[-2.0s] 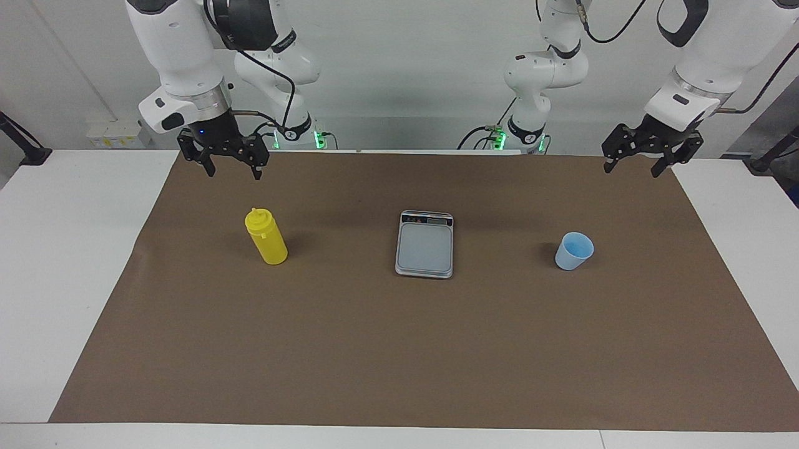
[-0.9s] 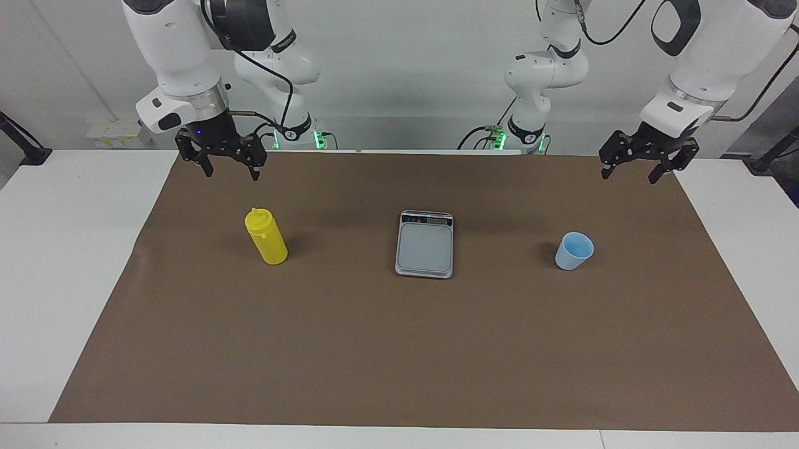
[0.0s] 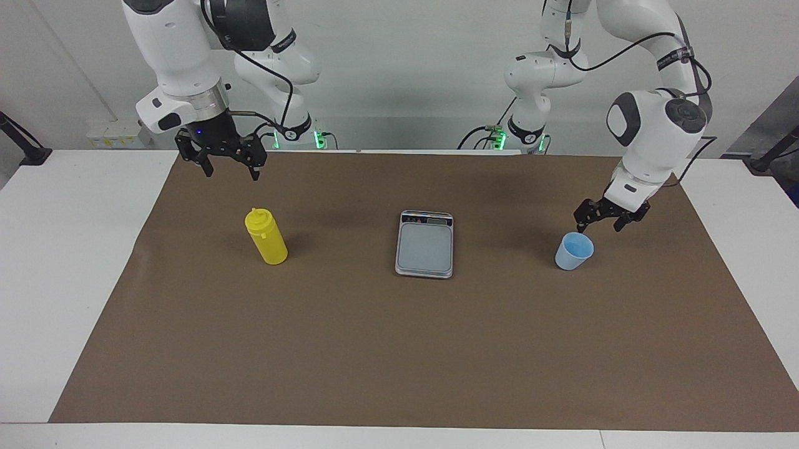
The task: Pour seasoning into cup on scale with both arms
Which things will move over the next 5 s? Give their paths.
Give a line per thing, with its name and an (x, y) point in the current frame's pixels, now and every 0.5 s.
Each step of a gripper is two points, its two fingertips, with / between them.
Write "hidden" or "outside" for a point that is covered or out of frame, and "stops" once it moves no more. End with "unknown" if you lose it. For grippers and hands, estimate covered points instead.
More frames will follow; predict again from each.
blue plastic cup: (574, 251) (574, 251) (574, 251) (579, 249) (570, 242) (507, 229) (437, 231) (429, 237) stops
robot's left gripper: (583, 231)/(617, 229) (580, 241)/(612, 237) (576, 252)/(597, 248) (586, 253)/(587, 252) (597, 244)/(598, 244) (515, 231)/(516, 230) (448, 234)/(449, 234) (442, 242)/(444, 241) stops

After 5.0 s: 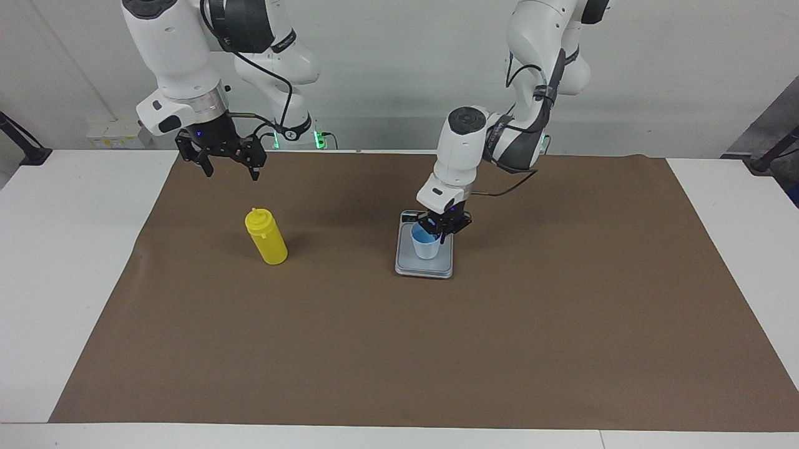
yellow seasoning bottle: (266, 237) (266, 237) (266, 237) (266, 237) (266, 237) (266, 237) (266, 237) (266, 237) (277, 239) (315, 245) (354, 248)
robot's left gripper: (437, 244)/(440, 244) (434, 244)/(465, 242) (484, 222)/(524, 220) (555, 208)/(599, 208) (598, 199)/(643, 201) (602, 177)/(649, 181) (610, 173)/(655, 177) stops
robot's right gripper: (212, 173)/(254, 177) (213, 173)/(255, 177) (211, 174)/(253, 178) (202, 175)/(244, 181) (205, 186)/(233, 203) (207, 211)/(221, 234) (232, 234)/(241, 262) (254, 235)/(260, 263) (277, 230)/(281, 253) (335, 240)/(333, 262) (367, 246)/(368, 263)

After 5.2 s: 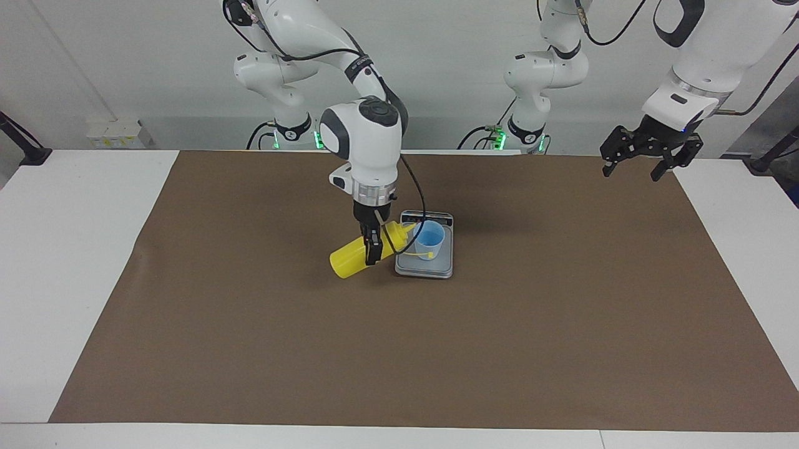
yellow seasoning bottle: (368, 249) (373, 255) (376, 256) (395, 253) (399, 253) (400, 252) (390, 248) (375, 240) (359, 231) (338, 224) (303, 223)
robot's right gripper: (366, 249)/(369, 265) (367, 255)/(378, 268) (369, 258)/(385, 268) (388, 259)/(408, 266) (391, 259)/(413, 265) (392, 258)/(413, 264) (388, 252)/(408, 259) (372, 239)/(382, 249) (360, 231)/(360, 245) (342, 222)/(341, 240) (313, 220)/(311, 239)

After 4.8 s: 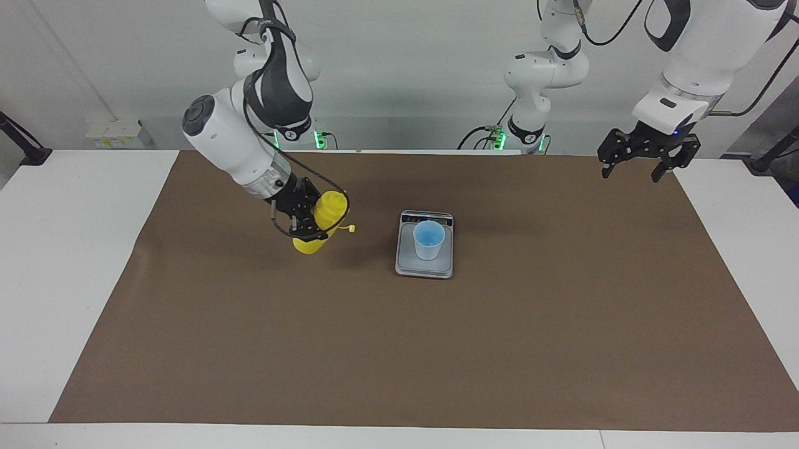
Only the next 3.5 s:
yellow seasoning bottle: (320, 222) (289, 225) (269, 229) (264, 234) stops
robot's right gripper: (326, 220)/(325, 238) (297, 220)/(295, 238) (278, 225)/(276, 242) (260, 220)/(258, 248) (221, 209)/(233, 231) (221, 203)/(257, 214) (221, 184)/(265, 189) (203, 176)/(248, 180)

